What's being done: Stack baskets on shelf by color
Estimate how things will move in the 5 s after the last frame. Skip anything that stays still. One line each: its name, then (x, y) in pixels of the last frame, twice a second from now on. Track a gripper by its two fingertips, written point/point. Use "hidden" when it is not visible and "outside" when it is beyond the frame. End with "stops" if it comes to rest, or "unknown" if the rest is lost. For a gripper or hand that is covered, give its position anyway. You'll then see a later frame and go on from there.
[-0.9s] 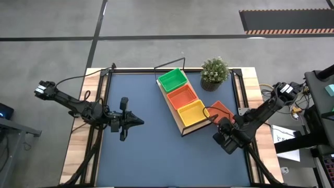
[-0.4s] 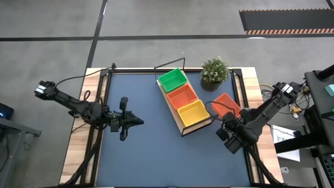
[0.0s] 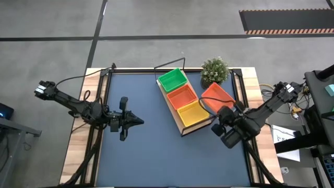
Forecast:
orange plastic basket: (218, 98) (192, 99) (186, 95) (181, 92) (182, 92) (182, 95) stops
robot's left gripper: (144, 122)/(144, 122) (144, 122)/(144, 122) (143, 122)/(143, 122) (143, 122)/(143, 122) (143, 122)/(143, 122) (144, 122)/(144, 122) (138, 127)/(138, 127) (129, 124)/(129, 124) (129, 117)/(129, 117) (131, 118)/(131, 118) (133, 119)/(133, 119)
robot's right gripper: (218, 114)/(218, 114) (203, 109)/(203, 109) (187, 97)/(187, 97) (191, 94)/(191, 94) (193, 95)/(192, 95) (192, 96)/(190, 93) (190, 113)/(190, 113) (202, 117)/(202, 117) (206, 104)/(206, 104) (209, 103)/(209, 103) (211, 108)/(211, 108)

